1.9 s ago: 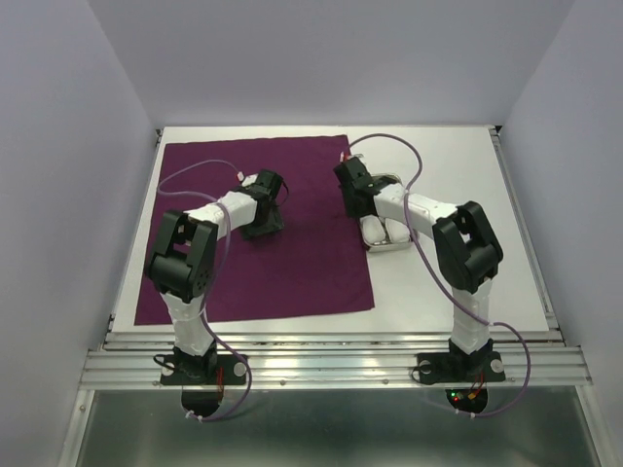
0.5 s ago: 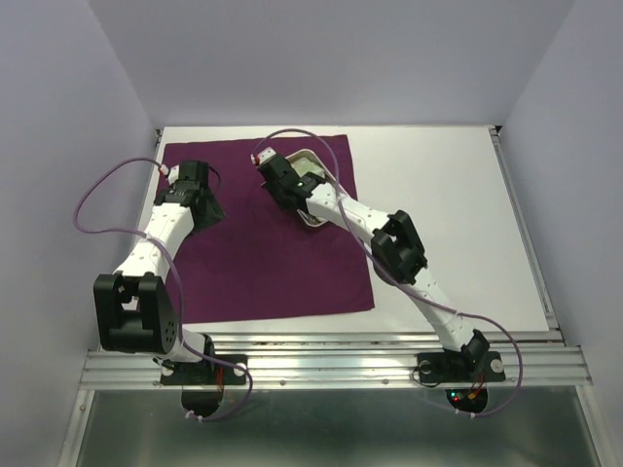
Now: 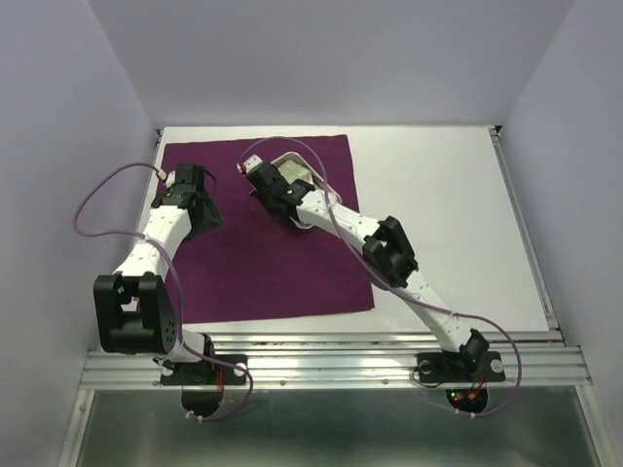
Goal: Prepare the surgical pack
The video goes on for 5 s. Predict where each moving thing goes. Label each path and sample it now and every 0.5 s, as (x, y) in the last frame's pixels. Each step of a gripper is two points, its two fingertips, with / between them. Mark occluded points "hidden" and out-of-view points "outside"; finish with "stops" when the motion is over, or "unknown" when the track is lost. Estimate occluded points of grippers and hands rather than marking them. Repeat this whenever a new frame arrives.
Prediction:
metal tray of gauze and packets: (297, 190) (293, 192) (293, 192) (293, 192) (296, 193) (312, 202) (323, 205) (325, 205) (325, 205) (318, 198) (316, 200)
purple cloth: (256, 231) (256, 231) (256, 231) (256, 231) (259, 232) (272, 239) (280, 241) stops
left gripper: (222, 221)/(191, 236) (223, 222)/(191, 239) (228, 224)/(195, 242) (230, 220)/(198, 238) (230, 220)/(197, 239) (230, 223)/(197, 242) (233, 224)/(199, 241) stops
right gripper: (275, 214)/(283, 208) (257, 209)/(279, 197) (336, 172)/(356, 172) (355, 202)/(376, 202) (356, 207)/(364, 208) (372, 225)/(378, 227) (381, 216)/(398, 220) (358, 198)/(378, 199) (350, 198)/(362, 199) (344, 192)/(351, 192) (341, 195)/(349, 195)

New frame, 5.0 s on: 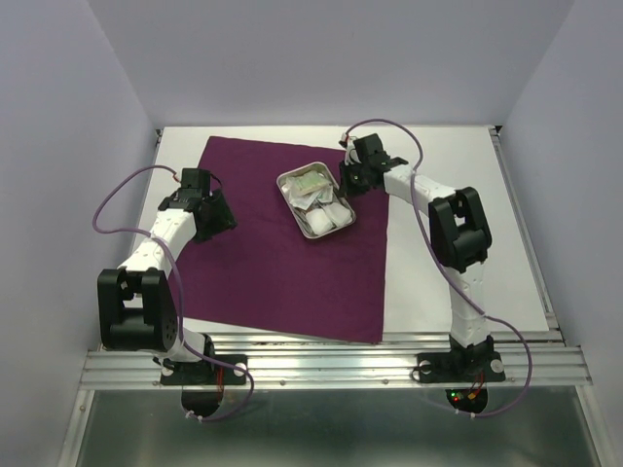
purple cloth: (281, 241) (281, 241) (281, 241) (281, 241) (281, 241) (281, 241) (278, 243) (274, 247) stops
left gripper: (236, 225)/(201, 241) (236, 225)/(201, 241) (236, 225)/(201, 241) (236, 225)/(201, 241) (238, 223)/(201, 238) (239, 222)/(202, 237) (239, 221)/(202, 237) (239, 217)/(202, 235) (240, 219)/(203, 236) (240, 219)/(203, 236) (258, 213)/(224, 232)
right gripper: (341, 195)/(349, 195) (341, 199)/(352, 198) (346, 182)/(364, 181) (373, 168)/(394, 170) (385, 167)/(398, 169) (382, 165)/(388, 167) (356, 161)/(361, 163) (325, 187)/(330, 190) (299, 201)/(304, 204) (289, 208)/(295, 211) (298, 214)/(312, 217)

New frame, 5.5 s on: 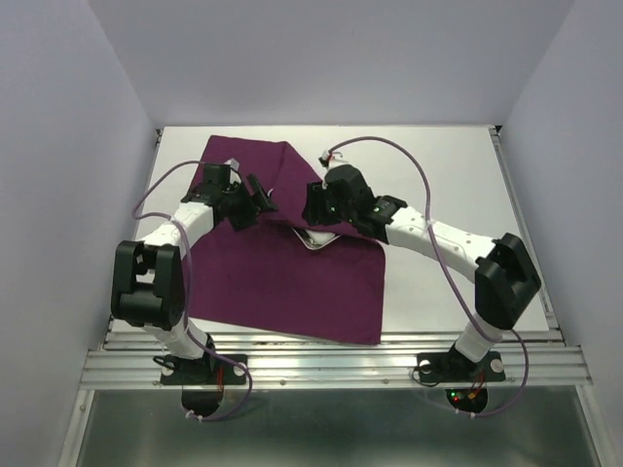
left gripper: (275, 208)/(242, 229) (285, 218)/(252, 238) (287, 221)/(260, 240) (285, 220)/(268, 234) (282, 223)/(278, 226) (281, 223)/(278, 226) (280, 223)/(277, 226) stops
right gripper: (307, 220)/(328, 223) (327, 232)/(349, 237) (335, 238)/(357, 242) (335, 239)/(357, 243) (334, 243)/(355, 247) (332, 260)/(349, 262) (328, 256)/(344, 258) (324, 251)/(340, 253) (327, 244)/(343, 248) (335, 237)/(351, 242) (330, 222)/(346, 226)

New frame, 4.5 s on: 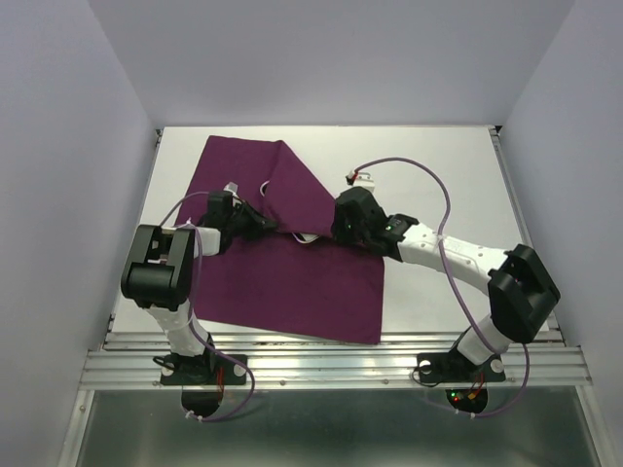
right gripper: (335, 237)/(351, 242) (329, 221)/(346, 225) (326, 215)/(343, 218) (324, 227)/(343, 229) (320, 243)/(340, 244) (318, 249)/(338, 250) (340, 261)/(362, 264) (373, 296)/(402, 300) (376, 324)/(402, 324) (367, 311)/(394, 311) (358, 266)/(377, 267)

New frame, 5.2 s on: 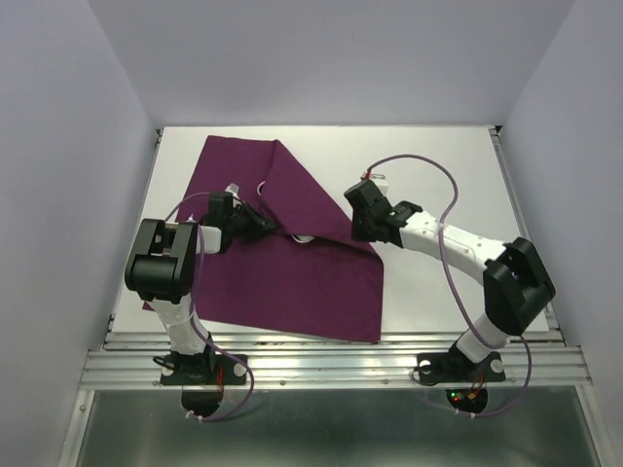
right gripper: (354, 238)/(368, 240) (349, 233)/(356, 235) (345, 221)/(351, 223) (344, 222)/(350, 224) (350, 229)/(358, 232) (355, 230)/(368, 232) (360, 245)/(374, 248) (361, 258)/(375, 260) (375, 272)/(395, 275) (380, 309)/(404, 311) (369, 300)/(377, 302)

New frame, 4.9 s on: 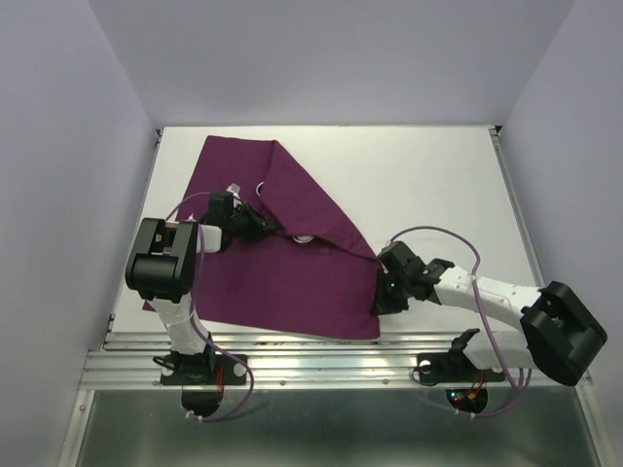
purple cloth: (265, 246) (254, 237) (243, 225) (240, 222) stops
left gripper: (278, 227)/(275, 230) (278, 227)/(275, 230) (278, 226)/(275, 229) (276, 226)/(273, 229) (274, 226)/(272, 229) (274, 226)/(271, 229) (260, 224)/(257, 227) (241, 234)/(237, 237) (228, 251)/(224, 253) (234, 237)/(231, 240) (241, 223)/(237, 227)
right gripper: (374, 312)/(383, 313) (355, 266)/(361, 269) (302, 202)/(307, 205) (274, 186)/(279, 190) (267, 186)/(272, 190) (267, 187)/(272, 191) (267, 192)/(272, 196) (264, 193)/(270, 197) (265, 193)/(274, 196) (270, 185)/(286, 189) (274, 178)/(297, 181)

